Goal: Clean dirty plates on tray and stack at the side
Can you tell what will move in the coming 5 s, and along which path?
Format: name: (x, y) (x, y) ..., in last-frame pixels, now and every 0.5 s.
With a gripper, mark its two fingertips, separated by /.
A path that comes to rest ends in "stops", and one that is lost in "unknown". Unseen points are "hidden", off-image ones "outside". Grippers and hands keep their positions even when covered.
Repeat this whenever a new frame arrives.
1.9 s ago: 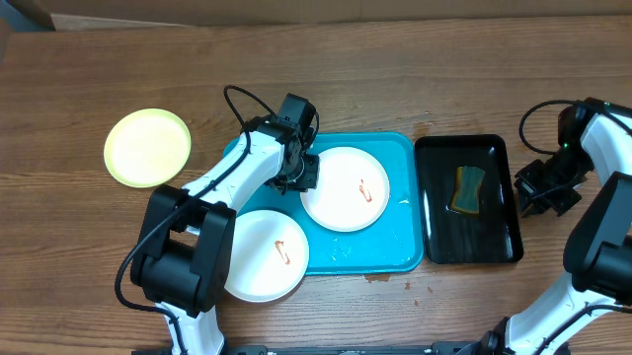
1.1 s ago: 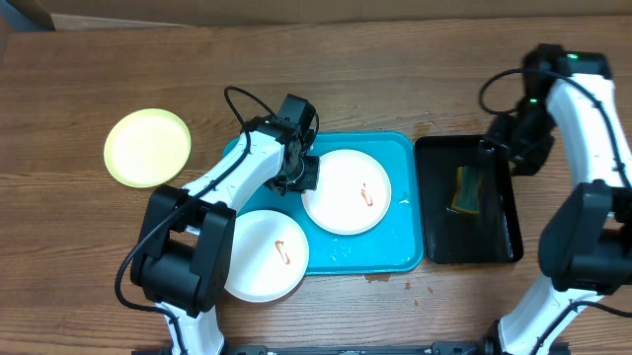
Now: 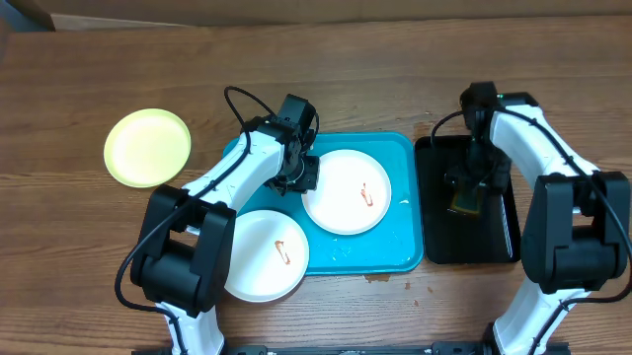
robot's right gripper: (457, 188)/(486, 196) (462, 191)/(482, 196) (458, 188)/(483, 195) (457, 188)/(484, 195) (466, 194)/(474, 196) (463, 193)/(476, 197) (464, 193)/(476, 196) (461, 192)/(474, 196) (467, 191)/(467, 191) stops

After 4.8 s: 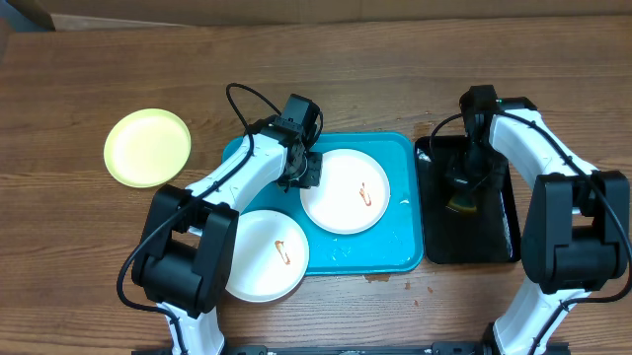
green and yellow sponge: (464, 192) (465, 191) (465, 191) (465, 192) (466, 193) (471, 192) (476, 190) (477, 192) (468, 194) (455, 187) (431, 187)
robot's right gripper: (462, 190)/(467, 191) (464, 188)/(464, 188) (466, 189)/(466, 189) (466, 190)/(466, 190) (466, 190)/(467, 190) (471, 183)/(471, 183) (478, 184)/(478, 184) (481, 186)/(481, 186) (470, 188)/(470, 188) (461, 183)/(461, 183) (391, 171)/(391, 171)

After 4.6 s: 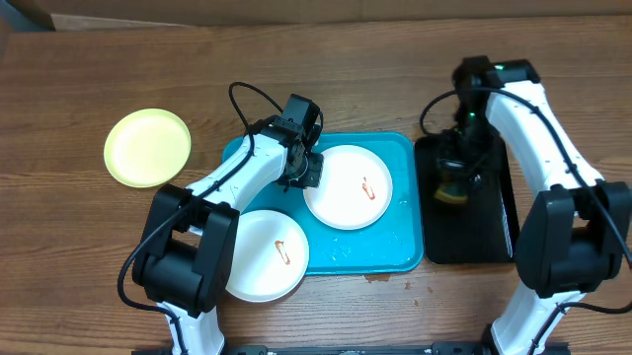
green and yellow sponge: (452, 185) (425, 188) (398, 190) (376, 192) (375, 182) (375, 173) (430, 169) (468, 173) (470, 178) (471, 182) (471, 182)
robot's right gripper: (449, 178)/(449, 178) (382, 170)/(382, 170) (384, 175)/(384, 175) (380, 188)/(380, 188) (369, 192)/(369, 192) (352, 188)/(352, 188) (442, 169)/(442, 169) (470, 180)/(475, 181) (465, 155)/(497, 167) (503, 141)/(546, 165) (503, 138)/(546, 163)

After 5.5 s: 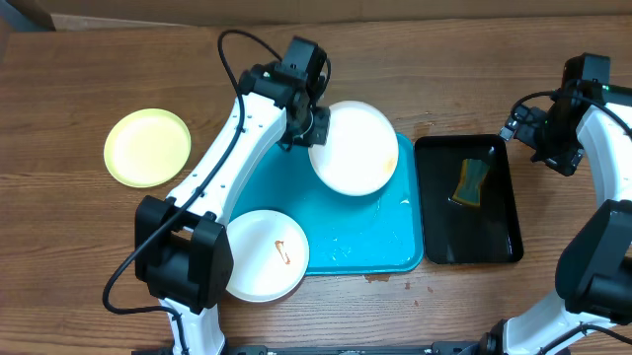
white plate: (354, 148) (400, 155) (445, 159) (452, 161) (444, 162) (383, 145) (241, 116) (129, 136) (127, 131) (139, 140) (147, 147)
robot's left gripper: (311, 136)/(311, 136) (368, 127)/(368, 127) (407, 144)/(407, 144) (430, 156)/(430, 156) (425, 153)/(425, 153) (345, 120)/(345, 120) (183, 127)/(183, 127) (92, 160)/(92, 160) (85, 154)/(86, 154) (97, 157)/(103, 150) (138, 174)/(159, 149)

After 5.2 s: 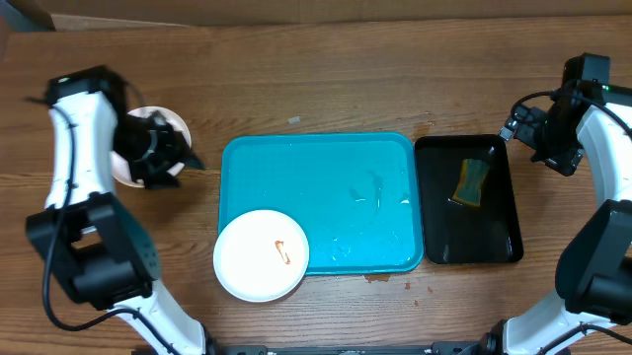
white plate: (262, 255) (262, 255) (262, 255) (262, 255) (262, 255) (274, 239) (286, 224) (302, 212) (322, 207) (342, 202) (347, 201)
robot's left gripper: (177, 182)/(198, 165) (246, 198)/(269, 192) (246, 246)/(271, 241) (229, 289)/(246, 278) (224, 293)/(234, 286) (229, 287)/(231, 285) (237, 261)/(237, 261) (270, 219)/(271, 219) (291, 206)/(291, 206) (297, 209)/(304, 206) (290, 188)/(304, 185)

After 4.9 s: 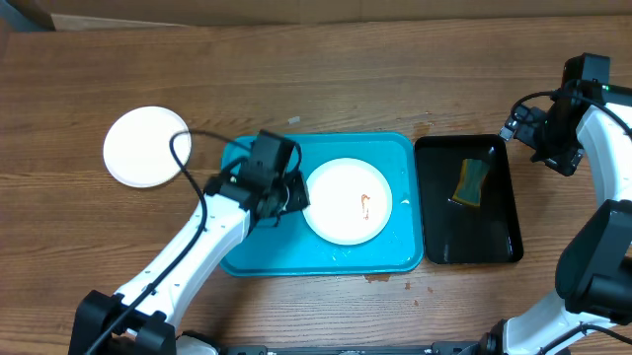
white plate: (347, 201) (347, 201) (350, 201) (354, 188) stops
robot's left gripper: (290, 196)/(301, 193) (295, 191)/(307, 190) (306, 188)/(312, 187) (309, 187)/(309, 187) (304, 190)/(311, 189) stops
robot's right gripper: (503, 138)/(546, 163) (503, 138)/(546, 163) (503, 138)/(546, 163) (503, 138)/(546, 163) (503, 138)/(546, 163) (505, 131)/(547, 155) (471, 135)/(509, 155) (456, 173)/(490, 182) (469, 188)/(470, 188) (460, 174)/(477, 179) (461, 186)/(462, 186)

